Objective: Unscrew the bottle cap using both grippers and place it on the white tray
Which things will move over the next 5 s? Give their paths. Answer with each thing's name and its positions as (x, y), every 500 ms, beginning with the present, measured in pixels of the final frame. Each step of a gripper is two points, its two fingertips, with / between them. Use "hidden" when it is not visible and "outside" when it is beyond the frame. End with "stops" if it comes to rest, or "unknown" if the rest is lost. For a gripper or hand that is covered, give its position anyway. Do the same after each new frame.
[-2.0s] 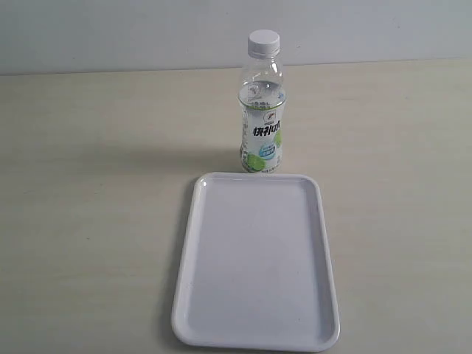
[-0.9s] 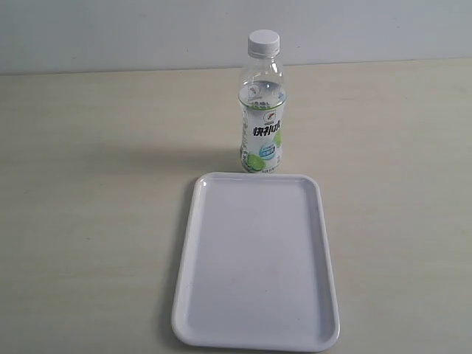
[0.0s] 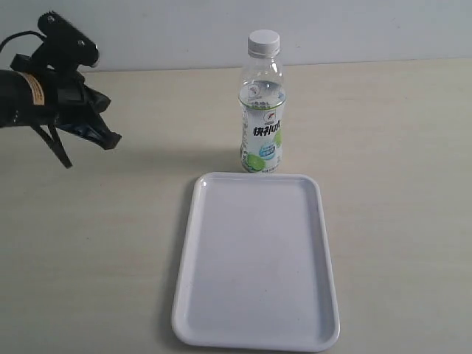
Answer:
white bottle cap: (263, 42) (263, 42) (263, 42) (263, 42) (263, 42) (263, 42) (263, 42) (266, 43) (275, 44) stops
robot's left gripper: (106, 102)/(106, 103) (163, 89)/(163, 90) (178, 123)/(179, 124) (201, 115)/(210, 139) (216, 106)/(234, 137) (234, 111)/(259, 145) (240, 100)/(266, 134) (268, 110)/(293, 145) (268, 115)/(287, 140) stops

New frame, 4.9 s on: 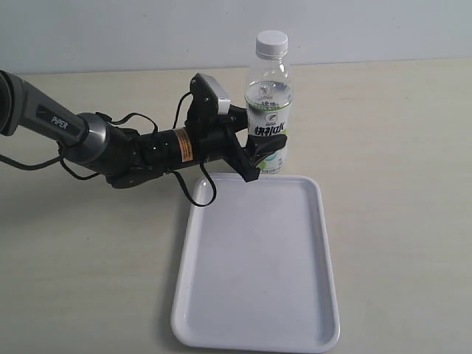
robot's right gripper: outside outside outside outside outside outside outside outside outside (261, 16)/(298, 10) (264, 59)/(299, 51)

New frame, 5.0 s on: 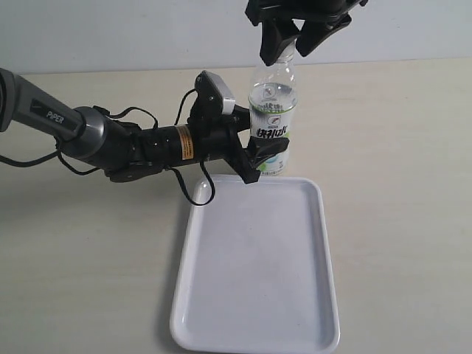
robot's right gripper: (264, 59)/(299, 51) (268, 57)/(301, 47) (263, 57)/(288, 48) (270, 63)/(282, 43) (288, 64)/(290, 38) (285, 56)/(296, 23) (267, 19)/(314, 11) (253, 49)/(297, 43) (254, 56)/(293, 50) (253, 51)/(292, 45) (255, 49)/(292, 44)

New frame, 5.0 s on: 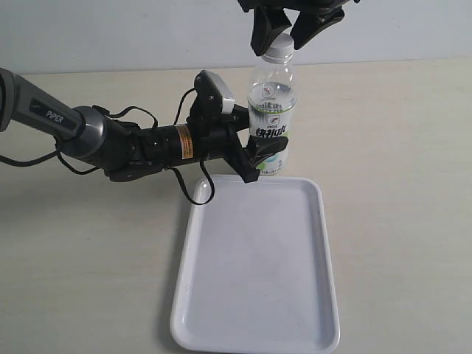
robot's right gripper: (255, 49)/(292, 44) (254, 50)/(293, 43) (255, 50)/(292, 43) (261, 53)/(285, 42) (269, 62)/(272, 37) (280, 62)/(274, 34) (274, 62)/(269, 34) (271, 62)/(268, 26) outside (257, 34)/(303, 27) (258, 50)/(296, 43)

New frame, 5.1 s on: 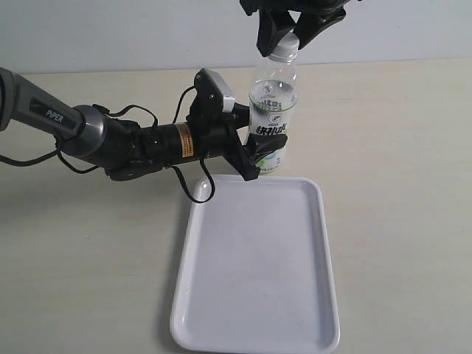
clear plastic bottle with lime label: (272, 111) (272, 111) (274, 111) (276, 110) (277, 110) (255, 107) stops
white bottle cap: (283, 43) (283, 43) (286, 42) (294, 39) (299, 3) (319, 5) (324, 160) (288, 226) (278, 248) (276, 250) (275, 251)
robot's left gripper: (267, 115)/(286, 139) (267, 115)/(286, 139) (267, 115)/(286, 140) (267, 115)/(286, 139) (267, 114)/(285, 138) (254, 110)/(271, 132) stops
robot's right gripper: (260, 49)/(294, 43) (264, 53)/(287, 40) (275, 60)/(276, 34) (285, 57)/(283, 30) (278, 18)/outside (287, 12)/outside (295, 171)/(313, 153) (254, 242)/(269, 219) (257, 258)/(272, 234) (254, 267)/(276, 229) (251, 221)/(277, 181)

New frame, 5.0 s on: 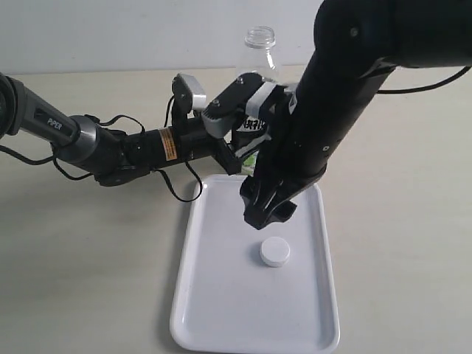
robot's left gripper: (256, 112)/(274, 133) (251, 102)/(278, 132) (230, 108)/(252, 138) (177, 114)/(194, 130) (163, 120)/(163, 120) (116, 113)/(116, 113) outside outside stops
robot's right gripper: (251, 221)/(277, 181) (263, 175)/(293, 132) (268, 166)/(299, 121) (269, 165)/(299, 120) (378, 64)/(379, 62) outside outside outside outside outside outside

